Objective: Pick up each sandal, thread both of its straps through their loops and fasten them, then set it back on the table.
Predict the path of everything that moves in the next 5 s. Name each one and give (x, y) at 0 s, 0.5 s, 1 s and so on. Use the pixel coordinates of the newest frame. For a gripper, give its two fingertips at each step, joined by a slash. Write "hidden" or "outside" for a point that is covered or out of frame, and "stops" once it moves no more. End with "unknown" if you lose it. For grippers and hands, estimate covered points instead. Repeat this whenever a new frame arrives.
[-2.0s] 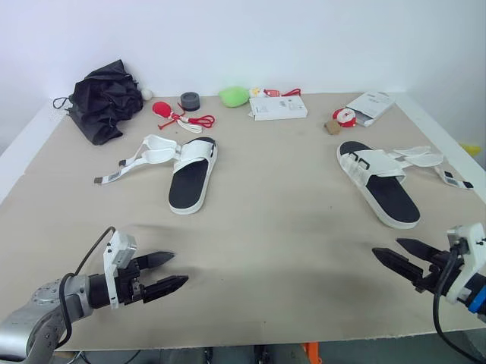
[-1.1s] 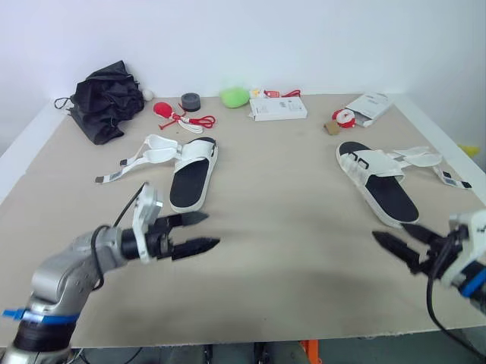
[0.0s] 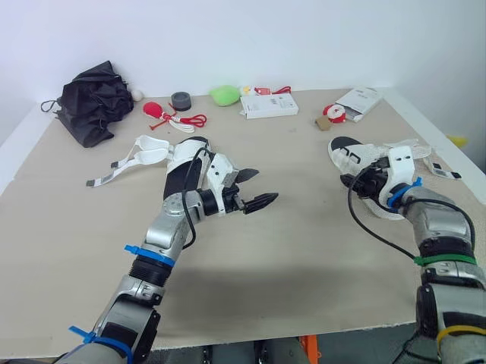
white and black strapped sandal: (372, 175) (371, 173) (368, 172) (287, 225) (266, 227) (271, 213) (267, 210) stops
left gripper: (260, 171)/(279, 194) (244, 162)/(267, 180) (238, 151)/(263, 167) (220, 178)/(230, 205) (212, 192)/(220, 221) (216, 194)/(224, 221) (221, 197)/(228, 225) (221, 201)/(227, 223) (224, 212)/(227, 216) (221, 214)/(224, 218) (222, 216)/(225, 220)
right gripper: (340, 177)/(368, 168) (339, 165)/(362, 158) (336, 162)/(354, 158) (283, 244)/(298, 222) (263, 249)/(276, 231) (265, 233)/(278, 217) (259, 231)/(273, 216) (258, 233)/(272, 217) stops

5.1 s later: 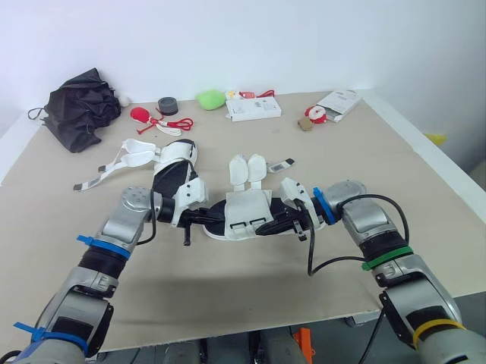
left gripper: (222, 217)/(226, 221) (226, 220)/(228, 224) (228, 221)/(230, 225) (230, 222)/(232, 226) (231, 222)/(233, 226) (230, 223)/(232, 227) (229, 223)/(232, 227) (229, 223)/(232, 227) (229, 223)/(232, 227) (231, 224)/(233, 228) (233, 224)/(235, 228)
right gripper: (255, 232)/(270, 217) (256, 233)/(270, 218) (258, 221)/(269, 204) (260, 206)/(267, 187) (262, 199)/(268, 181) (267, 195)/(273, 178) (250, 187)/(256, 174) (241, 162)/(248, 156) (238, 152)/(245, 150) (248, 146)/(253, 145) (247, 152)/(251, 148)

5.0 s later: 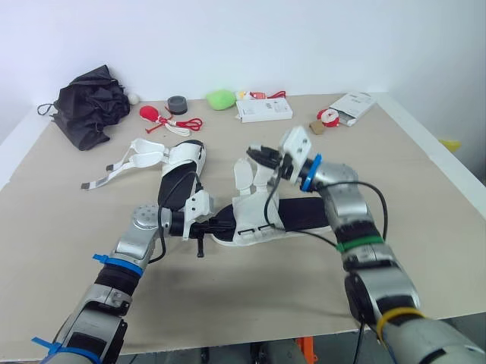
right gripper: (247, 152)/(251, 148) (247, 193)/(250, 187) (258, 205)/(261, 209) (276, 197)/(278, 220) (286, 177)/(289, 223) (238, 240)/(241, 221) (227, 227)/(229, 223) (230, 217)/(232, 214) (233, 208)/(234, 205) (245, 207)/(246, 204) (256, 221)/(257, 217)

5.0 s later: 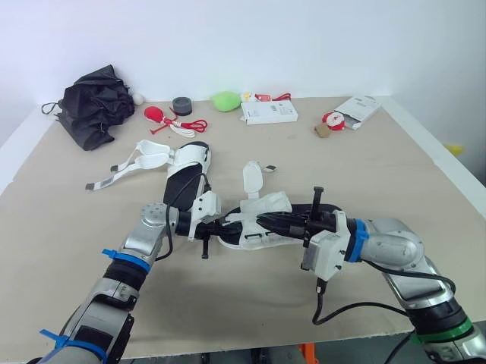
right gripper: (256, 221)/(257, 217) (268, 259)/(267, 252) (306, 299)/(295, 249) (295, 306)/(299, 275) (269, 306)/(277, 282) (262, 290)/(265, 286) (266, 264)/(267, 261) (263, 216)/(265, 213) (265, 214)/(267, 212) (269, 216)/(270, 213) (268, 217)/(270, 214)

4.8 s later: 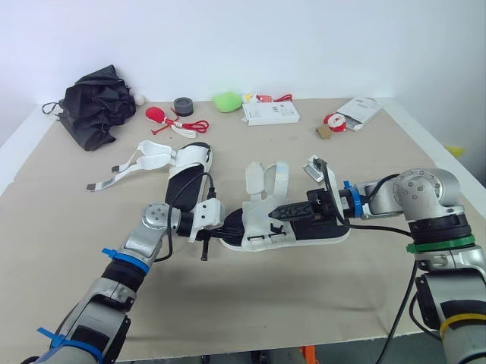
right gripper: (268, 216)/(270, 213) (269, 218)/(270, 215) (270, 220)/(271, 217) (270, 222)/(272, 219) (267, 220)/(270, 217) (270, 218)/(271, 215) (268, 227)/(270, 224) (266, 236)/(268, 232) (285, 266)/(289, 246) (283, 270)/(290, 247) (275, 260)/(280, 246)

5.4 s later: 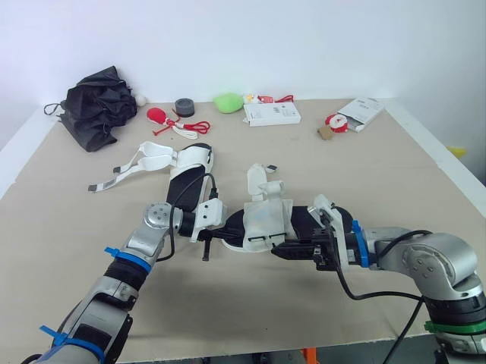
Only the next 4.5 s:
right gripper: (271, 252)/(273, 249) (270, 284)/(272, 281) (257, 211)/(260, 207) (256, 200)/(259, 197) (256, 189)/(259, 186) (254, 182)/(257, 179) (252, 182)/(255, 179) (254, 177)/(257, 175) (265, 163)/(269, 161) (279, 131)/(283, 130)

